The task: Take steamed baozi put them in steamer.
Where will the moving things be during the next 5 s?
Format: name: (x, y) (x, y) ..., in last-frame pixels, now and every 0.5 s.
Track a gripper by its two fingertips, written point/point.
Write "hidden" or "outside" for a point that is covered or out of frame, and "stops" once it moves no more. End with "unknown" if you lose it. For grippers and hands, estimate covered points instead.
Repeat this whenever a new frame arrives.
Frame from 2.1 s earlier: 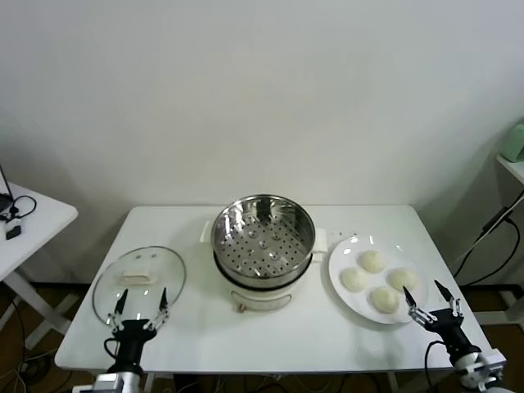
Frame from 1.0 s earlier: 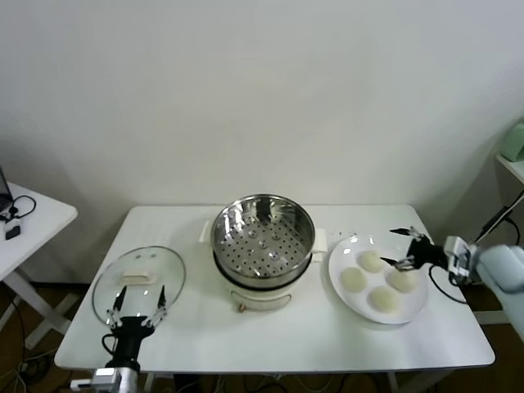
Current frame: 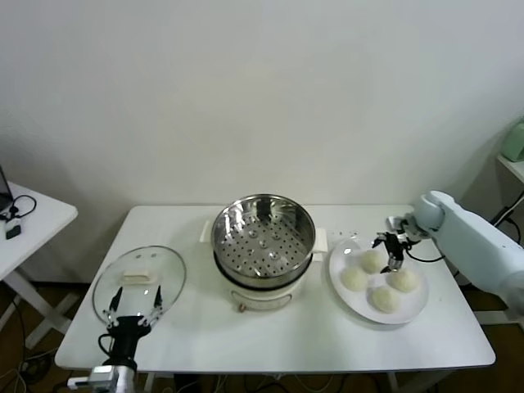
white baozi: (372, 261) (372, 261) (370, 251) (367, 228) (337, 203) (291, 196) (265, 212) (265, 220) stops
robot's right gripper: (372, 249)/(379, 274) (369, 248)/(376, 273) (369, 250)/(375, 271) (364, 224)/(374, 245) (325, 186)/(344, 203) (268, 193)/(292, 203) (251, 212)/(275, 218) (252, 221)/(276, 226) (250, 220)/(278, 226) (278, 200)/(305, 216) (334, 206)/(346, 234)

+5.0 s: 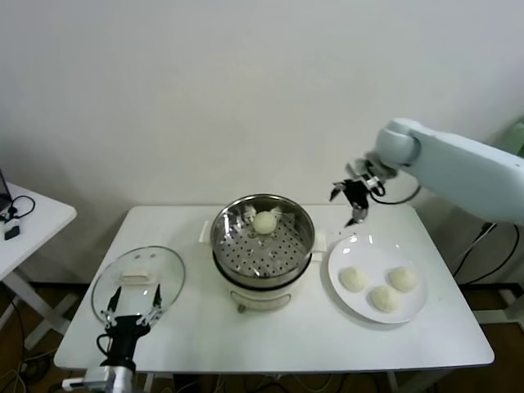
white baozi: (354, 279) (354, 279) (354, 279) (353, 279) (352, 278) (351, 265) (337, 222) (291, 209) (250, 226) (239, 239) (238, 242)
robot's left gripper: (119, 290)/(156, 287) (117, 293)/(154, 289) (117, 297)/(154, 293) (116, 299)/(153, 295) (117, 300)/(153, 296) (116, 300)/(152, 295) (121, 298)/(158, 293) (128, 298)/(165, 295) (128, 305)/(165, 302) stops
robot's right gripper: (334, 206)/(346, 234) (346, 244)/(355, 271) (349, 265)/(357, 292) (349, 267)/(357, 294) (349, 268)/(356, 292) (351, 257)/(356, 280) (336, 207)/(340, 230) (281, 198)/(285, 222) (242, 223)/(246, 246) (236, 230)/(240, 252) (235, 234)/(240, 257)

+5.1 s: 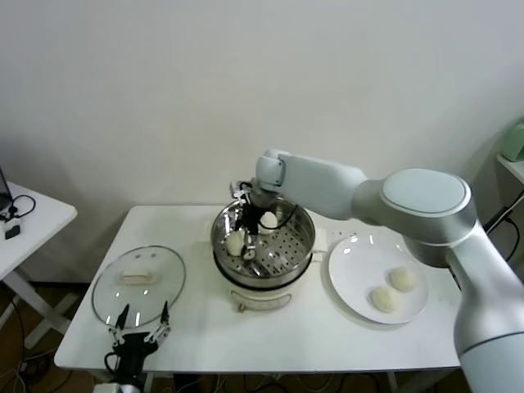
white baozi: (385, 300) (385, 300) (385, 300) (385, 300) (385, 300) (384, 297) (383, 293) (376, 278) (348, 220) (308, 214) (270, 241)
robot's right gripper: (235, 233)/(240, 257) (241, 220)/(248, 245) (300, 212)/(311, 240) (359, 258)/(371, 288) (379, 280)/(392, 310) (377, 284)/(390, 312) (376, 288)/(387, 313) (370, 272)/(381, 295) (343, 204)/(364, 221) (286, 210)/(312, 215) (253, 245)/(280, 244)

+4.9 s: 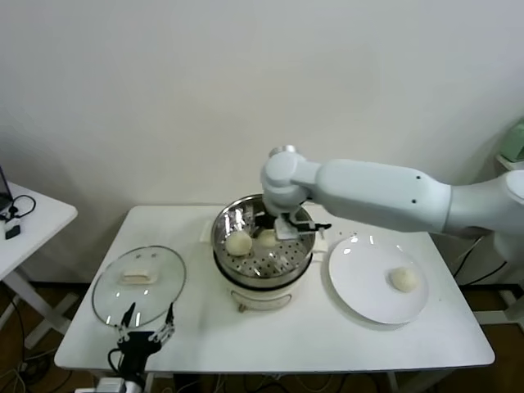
white baozi: (270, 237) (268, 256) (270, 260) stops
white baozi: (403, 279) (403, 279) (403, 279) (403, 279) (403, 279) (403, 279) (403, 279) (403, 279) (402, 279) (403, 278) (401, 264)
robot's right gripper: (255, 241)/(282, 240) (253, 261)/(279, 256) (258, 270)/(284, 264) (255, 271)/(287, 264) (262, 247)/(294, 243) (309, 213)/(335, 236) (372, 229)/(384, 258) (399, 257)/(407, 284) (397, 265)/(405, 291) (396, 269)/(402, 292) (395, 261)/(399, 281)

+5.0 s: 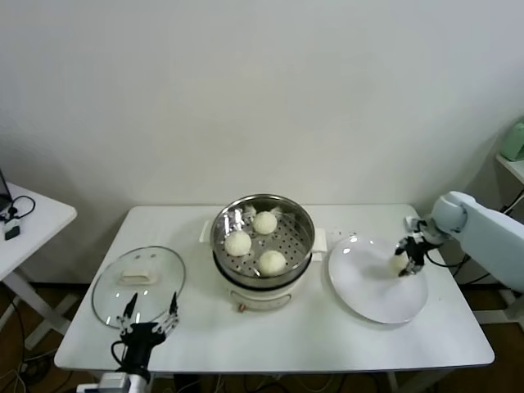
white baozi: (401, 264) (367, 209) (314, 191) (286, 206) (287, 223) (296, 235) (296, 237) stops
robot's left gripper: (135, 296)/(172, 295) (140, 291)/(177, 290) (142, 288)/(179, 287) (139, 291)/(177, 290) (138, 293)/(175, 291) (141, 295)/(178, 294) (142, 295)/(179, 294) (144, 294)/(181, 293) (143, 288)/(179, 287) (142, 282)/(180, 282) (148, 277)/(186, 279)
robot's right gripper: (395, 261)/(399, 281) (366, 209)/(370, 228) (309, 180)/(312, 200) (282, 198)/(286, 218) (281, 220)/(285, 239) (289, 229)/(293, 248) (290, 232)/(295, 252) (286, 222)/(293, 247) (292, 202)/(298, 229) (315, 210)/(317, 239) (318, 207)/(308, 237)

